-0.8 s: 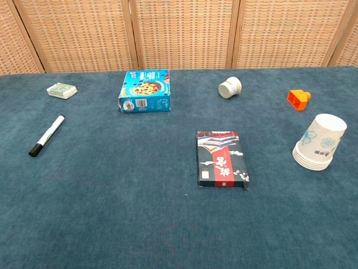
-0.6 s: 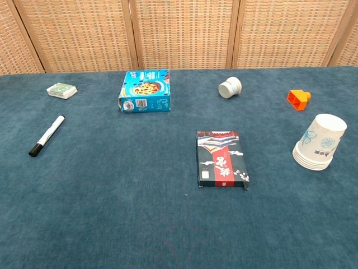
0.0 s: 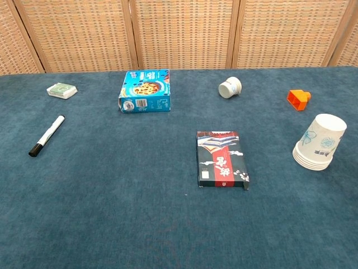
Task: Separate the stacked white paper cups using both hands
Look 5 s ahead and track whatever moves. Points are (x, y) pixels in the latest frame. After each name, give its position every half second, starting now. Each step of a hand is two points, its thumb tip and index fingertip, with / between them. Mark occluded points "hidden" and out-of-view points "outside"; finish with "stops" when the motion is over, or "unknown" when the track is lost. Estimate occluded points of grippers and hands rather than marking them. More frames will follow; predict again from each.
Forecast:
white paper cup with blue flower print: (320, 140) (320, 140) (320, 140) (317, 139) (310, 128) (275, 74) (225, 74) (200, 84) (193, 89) (189, 89) (189, 89)
nested white paper cups with green flower print: (318, 145) (318, 145) (318, 145) (314, 143) (307, 132) (270, 78) (219, 77) (193, 87) (186, 92) (182, 92) (182, 92)
left robot hand: outside outside outside outside outside (2, 101)/(18, 22) (65, 98)/(84, 35) (119, 97)/(133, 56) (145, 93)/(152, 69) (154, 91)/(161, 73) (156, 90)/(162, 74)
right robot hand: outside (342, 139)/(304, 90) (331, 142)/(301, 105) (327, 142)/(305, 113) (320, 130)/(305, 108) (289, 71)/(281, 51) (238, 68)/(239, 50) (211, 78)/(216, 58) (204, 82)/(209, 63) (201, 82)/(206, 64) (200, 81)/(207, 63)

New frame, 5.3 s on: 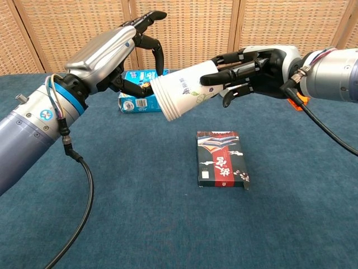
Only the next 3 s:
white paper cup with blue flower print: (190, 88) (194, 86) (208, 79) (236, 77) (264, 95) (281, 105) (284, 118)
nested white paper cups with green flower print: (182, 91) (179, 91) (163, 88) (124, 82) (64, 94) (41, 123) (42, 135)
left robot hand: (156, 89)/(160, 75) (154, 87)/(158, 73) (138, 81)/(145, 66) (99, 72)/(106, 60) (43, 79)/(52, 71) (28, 96)/(42, 93) (22, 89)/(46, 67)
right robot hand: (201, 81)/(208, 62) (204, 78)/(212, 60) (217, 73)/(225, 55) (245, 72)/(250, 54) (273, 94)/(266, 73) (288, 108)/(277, 87) (312, 115)/(287, 71)

